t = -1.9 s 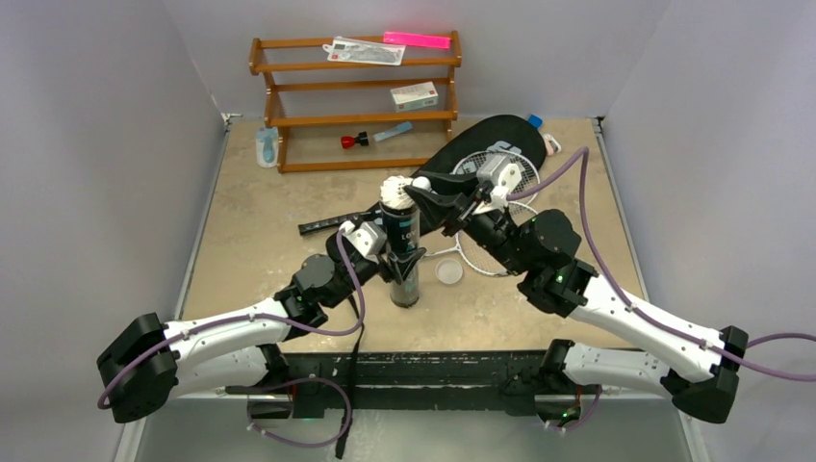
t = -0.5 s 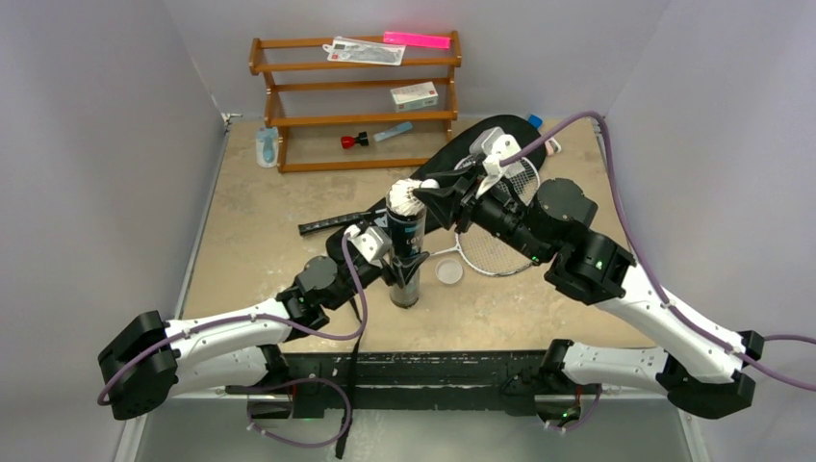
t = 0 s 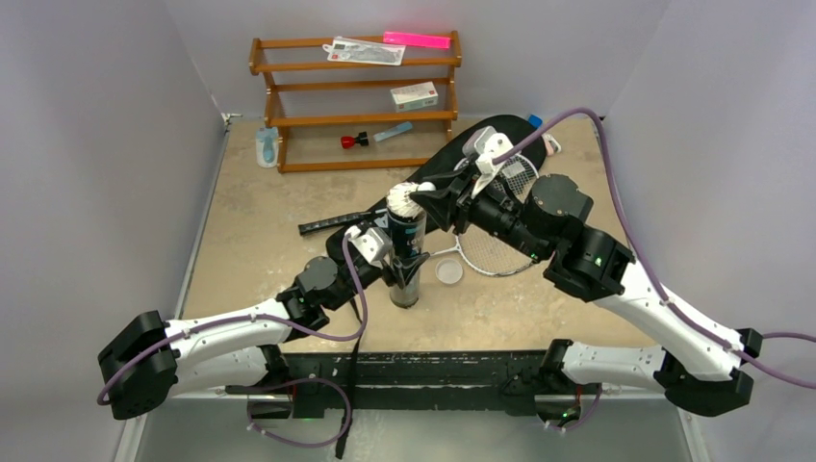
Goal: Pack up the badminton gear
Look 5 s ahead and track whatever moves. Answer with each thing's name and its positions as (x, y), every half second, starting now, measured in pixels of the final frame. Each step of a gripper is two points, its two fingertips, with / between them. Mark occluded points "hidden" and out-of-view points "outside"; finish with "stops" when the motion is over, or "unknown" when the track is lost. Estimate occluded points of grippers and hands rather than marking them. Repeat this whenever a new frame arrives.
robot's left gripper: (408, 229)/(427, 251) (408, 229)/(427, 251) (408, 230)/(428, 252) (405, 233)/(429, 261) (398, 221)/(425, 253) (386, 207)/(411, 252) (393, 189)/(416, 241) (407, 177)/(429, 230) (414, 192)/(426, 227) (415, 195)/(426, 225) (411, 186)/(429, 232)

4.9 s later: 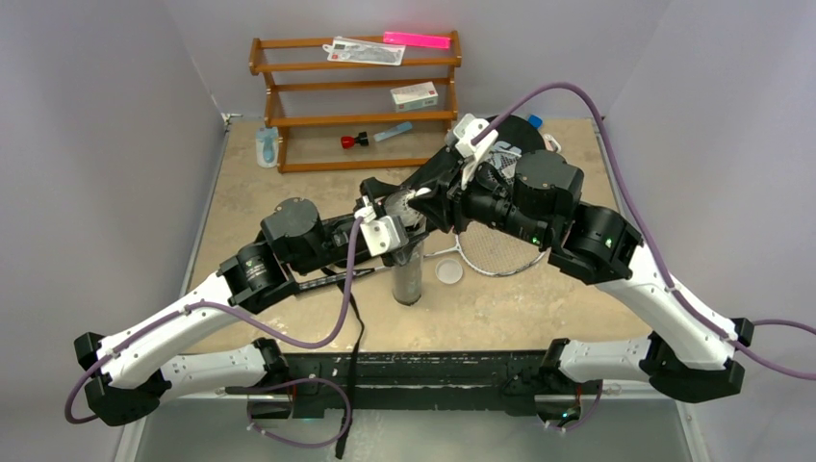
robot's left gripper: (412, 187)/(428, 231) (403, 184)/(426, 232) (364, 178)/(397, 224) (357, 198)/(389, 240) (371, 206)/(401, 245) (374, 214)/(404, 252) (391, 222)/(419, 260) (404, 216)/(430, 252) (412, 221)/(431, 248) (414, 222)/(431, 250) (421, 223)/(437, 252)
robot's right gripper: (410, 198)/(418, 188) (412, 198)/(420, 188) (415, 197)/(424, 187) (418, 196)/(427, 187) stops

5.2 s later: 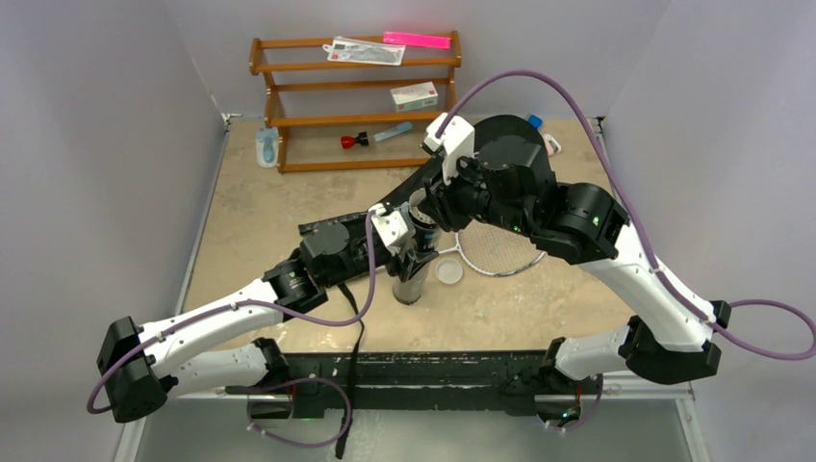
black shuttlecock tube: (416, 254) (416, 254) (416, 255) (416, 255) (416, 255) (414, 254) (402, 254) (374, 259) (364, 260) stops
white shuttlecock: (426, 207) (425, 206) (426, 206) (423, 211) (422, 212) (418, 211) (399, 210) (369, 214) (359, 215) stops
robot's left gripper: (422, 223)/(438, 252) (420, 224)/(436, 253) (420, 225)/(436, 253) (419, 226)/(435, 254) (419, 226)/(435, 254) (418, 227)/(434, 254) (400, 222)/(420, 246) (366, 230)/(389, 252) stops
robot's right gripper: (421, 201)/(429, 191) (420, 202)/(442, 179) (436, 179)/(436, 178) (425, 204)/(425, 204) (429, 187)/(429, 187) (420, 207)/(420, 207) (471, 197)/(476, 193) (459, 249)/(462, 247) (439, 272)/(442, 270) (435, 282)/(442, 278) (436, 279)/(441, 276)

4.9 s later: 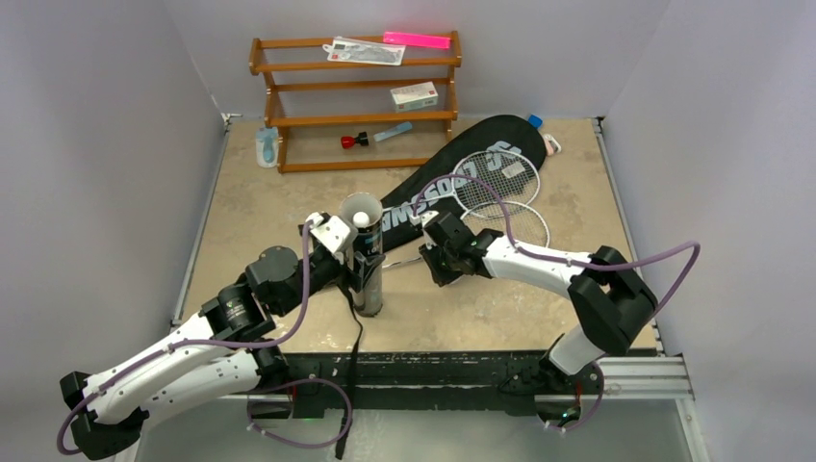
black shuttlecock tube: (366, 260) (370, 260) (377, 259) (392, 258) (404, 260) (409, 264) (410, 267) stops
white shuttlecock: (362, 217) (367, 217) (377, 217) (401, 214) (420, 214) (429, 222) (433, 228) (434, 231) hidden hidden hidden
round translucent tube lid: hidden hidden hidden (462, 195) (440, 198) (438, 205) (444, 211) (445, 217) (444, 223) stops
robot's left gripper: (361, 232)/(384, 254) (362, 232)/(385, 254) (368, 231)/(390, 254) (396, 229)/(414, 255) (413, 231)/(429, 259) (418, 237)/(431, 266) (422, 242)/(433, 273) stops
robot's right gripper: (435, 278)/(440, 275) (441, 277)/(442, 277) (436, 244)/(436, 244) (454, 206)/(454, 206) (433, 209)/(433, 209) (432, 218)/(432, 218) (442, 226)/(442, 226) (440, 229)/(440, 229) (443, 236)/(444, 235) (441, 245)/(446, 231) (442, 227)/(450, 210)

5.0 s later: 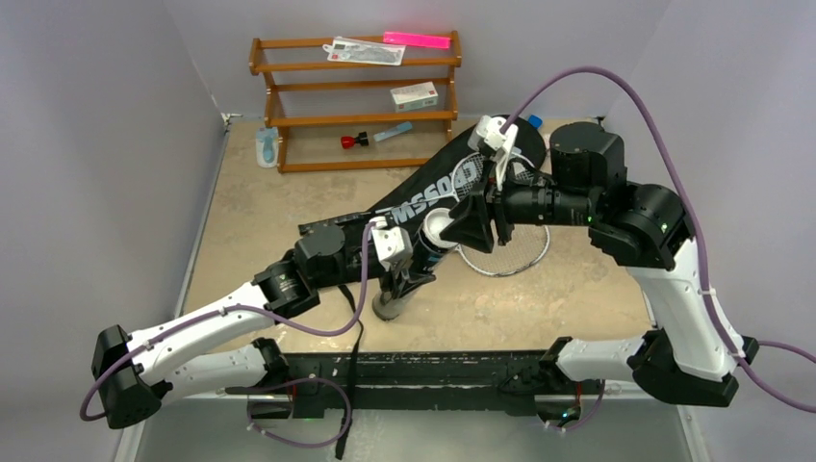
black shuttlecock tube: (411, 271) (418, 264) (424, 259) (431, 255) (433, 253) (433, 252) (433, 251) (433, 251) (433, 251) (428, 248) (421, 244)
round translucent tube lid: (441, 227) (431, 221) (434, 216) (437, 210) (439, 208) (440, 206) (438, 204) (438, 203) (440, 203) (428, 193) (411, 180)
robot's left gripper: (426, 244)/(435, 275) (426, 238)/(437, 269) (439, 227)/(452, 256) (439, 224)/(453, 252) (439, 224)/(453, 252) (438, 223)/(452, 251) (437, 222)/(452, 250) (438, 222)/(453, 249) (438, 222)/(453, 249) (436, 221)/(451, 247) (414, 213)/(433, 235)
robot's right gripper: (441, 230)/(449, 212) (454, 201)/(462, 186) (434, 189)/(439, 182) (428, 187)/(428, 187) (425, 174)/(425, 174) (421, 185)/(421, 185) (424, 191)/(424, 191) (428, 169)/(428, 169) (420, 182)/(420, 182) (455, 208)/(460, 202) (434, 266)/(456, 234)

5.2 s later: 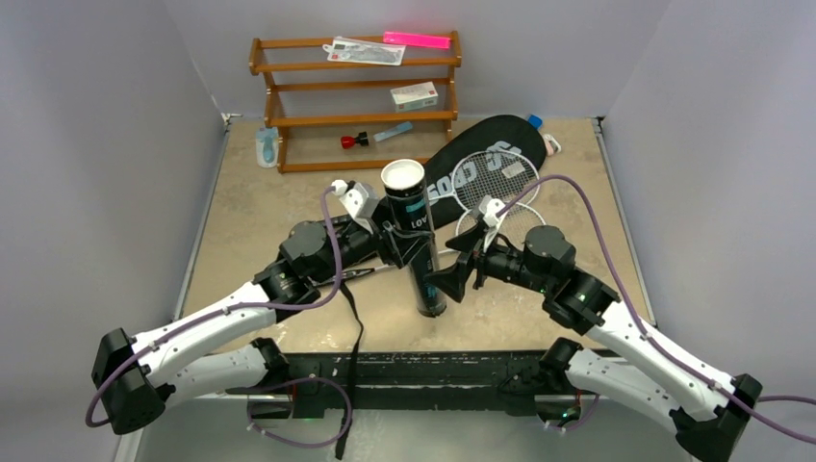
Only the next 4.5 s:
black shuttlecock tube: (418, 243) (429, 248) (444, 237) (501, 202) hidden hidden (636, 230) stops
round translucent tube lid: (403, 174) (411, 170) (422, 151) (473, 116) hidden hidden hidden hidden hidden hidden
robot's left gripper: (414, 210)/(432, 231) (429, 215)/(442, 236) (408, 205)/(433, 224) (352, 225)/(383, 244) (375, 238)/(403, 263) (376, 246)/(404, 272) (361, 235)/(393, 261) (381, 225)/(408, 252) (392, 254)/(406, 268) (397, 232)/(412, 246)
robot's right gripper: (425, 275)/(444, 244) (419, 269)/(433, 247) (427, 249)/(447, 234) (487, 197)/(514, 189) (569, 221)/(592, 215) (562, 216)/(597, 212) (538, 184)/(577, 183) (470, 206)/(508, 207) (442, 210)/(477, 213) (447, 202)/(479, 208)

